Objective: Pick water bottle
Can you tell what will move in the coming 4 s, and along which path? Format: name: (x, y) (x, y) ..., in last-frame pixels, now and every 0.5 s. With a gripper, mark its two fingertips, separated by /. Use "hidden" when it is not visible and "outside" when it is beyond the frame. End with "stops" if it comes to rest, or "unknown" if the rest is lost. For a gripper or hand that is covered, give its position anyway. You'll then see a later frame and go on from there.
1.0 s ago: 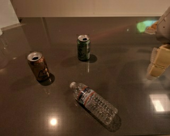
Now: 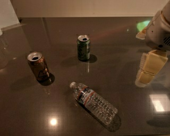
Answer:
clear plastic water bottle: (95, 103) (95, 103) (95, 103) (95, 103) (95, 103) (95, 103) (95, 97) (97, 88) (100, 76)
robot gripper: (139, 85)/(137, 37) (122, 99)/(125, 51) (104, 113)/(112, 65) (90, 122)/(103, 75) (86, 121)/(100, 79) (85, 118)/(97, 85) (90, 109)/(98, 87) (95, 98)/(99, 82) (98, 85)/(102, 71)

